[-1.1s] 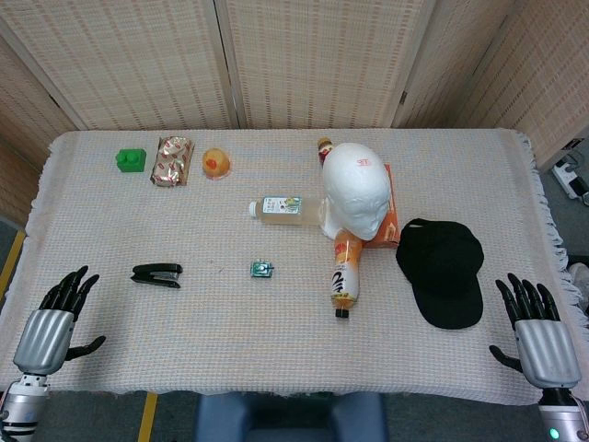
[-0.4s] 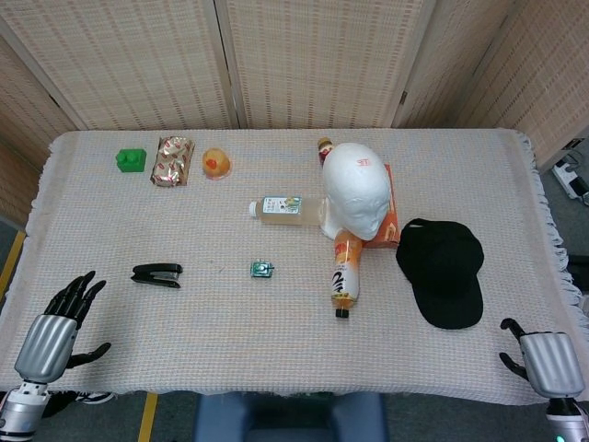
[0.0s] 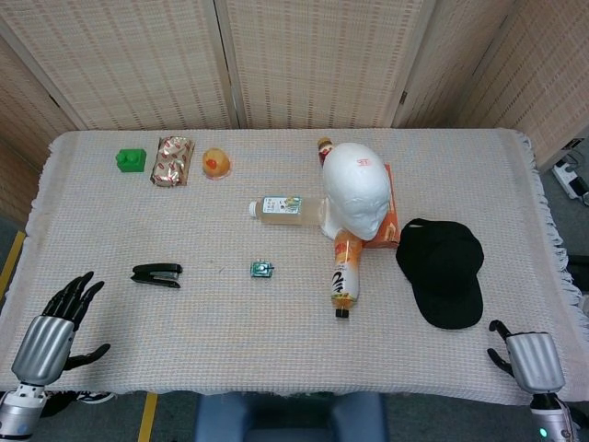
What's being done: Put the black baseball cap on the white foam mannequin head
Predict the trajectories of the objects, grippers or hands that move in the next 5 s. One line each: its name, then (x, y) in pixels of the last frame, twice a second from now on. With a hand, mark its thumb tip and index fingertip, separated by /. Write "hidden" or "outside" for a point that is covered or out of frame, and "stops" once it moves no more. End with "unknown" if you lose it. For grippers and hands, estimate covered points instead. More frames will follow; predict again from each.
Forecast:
black baseball cap: (442, 272) (442, 272) (442, 272) (441, 271) (439, 269) (437, 263) (441, 257) (460, 233) (501, 203) (467, 168) (392, 141)
left robot hand: (109, 345)/(104, 282) (108, 345)/(102, 283) (104, 345)/(98, 282) (103, 344)/(95, 282) (101, 343)/(90, 280) (96, 339)/(82, 277) (91, 336)/(75, 274) (90, 335)/(74, 274) (89, 333)/(73, 273) (86, 328)/(69, 269) (82, 324)/(63, 264)
right robot hand: (488, 350)/(491, 330) (470, 340)/(475, 315) (468, 332)/(468, 305) (464, 324)/(464, 298) (461, 318)/(463, 293) (464, 310)/(465, 289) (472, 302)/(476, 282) (487, 278)/(490, 264) (506, 243)/(509, 227) (475, 206)/(480, 185) (397, 177)/(407, 154)

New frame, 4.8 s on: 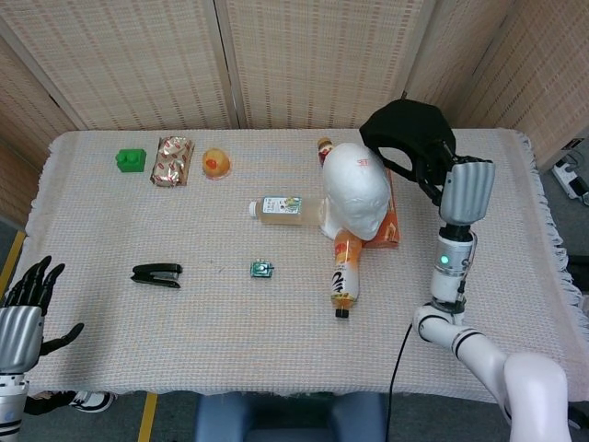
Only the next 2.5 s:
black baseball cap: (411, 139) (368, 153) (365, 182) (360, 189) stops
left robot hand: (83, 324)/(64, 264) (82, 324)/(62, 264) (83, 326)/(64, 266) (84, 327)/(65, 266) (86, 329)/(68, 268) (93, 334)/(79, 273)
right robot hand: (420, 179)/(431, 149) (372, 189)/(379, 174) (377, 233)/(381, 211) (383, 245)/(390, 207) (410, 276)/(420, 222) (466, 331)/(477, 266)

